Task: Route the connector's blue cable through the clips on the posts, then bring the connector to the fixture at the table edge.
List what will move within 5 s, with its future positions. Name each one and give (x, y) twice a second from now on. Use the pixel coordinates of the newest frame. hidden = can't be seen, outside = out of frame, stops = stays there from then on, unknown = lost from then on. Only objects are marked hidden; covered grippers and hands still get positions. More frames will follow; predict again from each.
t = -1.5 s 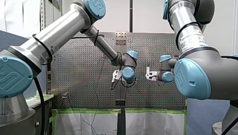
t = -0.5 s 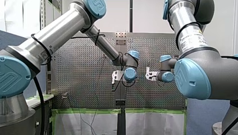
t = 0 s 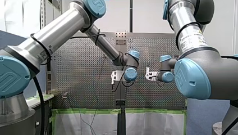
thin blue cable with connector: (100, 93) (100, 93) (100, 93) (100, 93) (101, 92) (102, 90) (103, 89) (104, 87) (108, 83) (111, 81) (112, 80)
robot's left gripper: (128, 78) (129, 73) (125, 67) (122, 62) (118, 59) (114, 54) (112, 61) (109, 73) (102, 88) (96, 95) (95, 96)
robot's right gripper: (152, 76) (152, 76) (152, 76) (152, 76) (155, 73) (157, 65) (157, 62) (161, 60) (170, 51) (180, 53) (181, 58)

